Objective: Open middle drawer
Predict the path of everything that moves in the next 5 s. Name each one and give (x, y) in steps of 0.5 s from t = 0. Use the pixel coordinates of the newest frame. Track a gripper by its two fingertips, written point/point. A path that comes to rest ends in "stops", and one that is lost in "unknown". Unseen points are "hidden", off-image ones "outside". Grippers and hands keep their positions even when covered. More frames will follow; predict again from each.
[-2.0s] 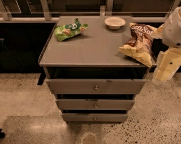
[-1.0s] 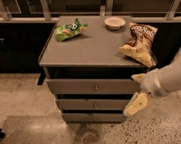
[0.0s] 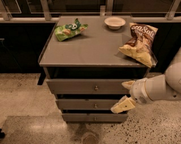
robot gripper: (112, 111)/(122, 84) (113, 102)/(118, 91) (116, 97)/(117, 96) (115, 100)/(116, 99) (114, 102)/(115, 100) (113, 103)/(114, 101) (112, 107)/(113, 105) (111, 110)/(112, 109) (109, 107)/(110, 105) (109, 102)/(110, 101) (108, 101)/(108, 100)

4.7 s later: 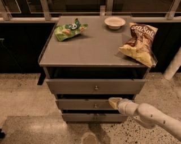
gray drawer with metal knob: (95, 103) (95, 103) (95, 103) (95, 103) (95, 103) (95, 103) (95, 104) (96, 106) stops
robot gripper: (109, 100)/(109, 99) (106, 100)/(107, 99) (105, 98)/(106, 97) (104, 96)/(105, 95) (104, 97)/(105, 96) (104, 98)/(105, 96) (105, 99)/(105, 98) (107, 103)/(108, 102) (106, 103)/(107, 102) (105, 104)/(106, 103) (104, 104)/(105, 103)

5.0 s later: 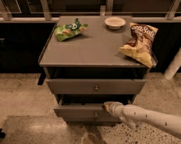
gray drawer with metal knob: (96, 107) (95, 107) (96, 108) (96, 110) (96, 112) (96, 113) stops
robot gripper: (104, 104)/(105, 103) (104, 105)/(105, 103) (106, 107)/(107, 106) (109, 110)/(110, 108) (112, 113)/(113, 111) (114, 117)/(115, 115) (115, 118)/(115, 117) (112, 112)/(113, 110) (110, 112)/(114, 107) (109, 115)/(118, 105) (107, 118)/(122, 103)

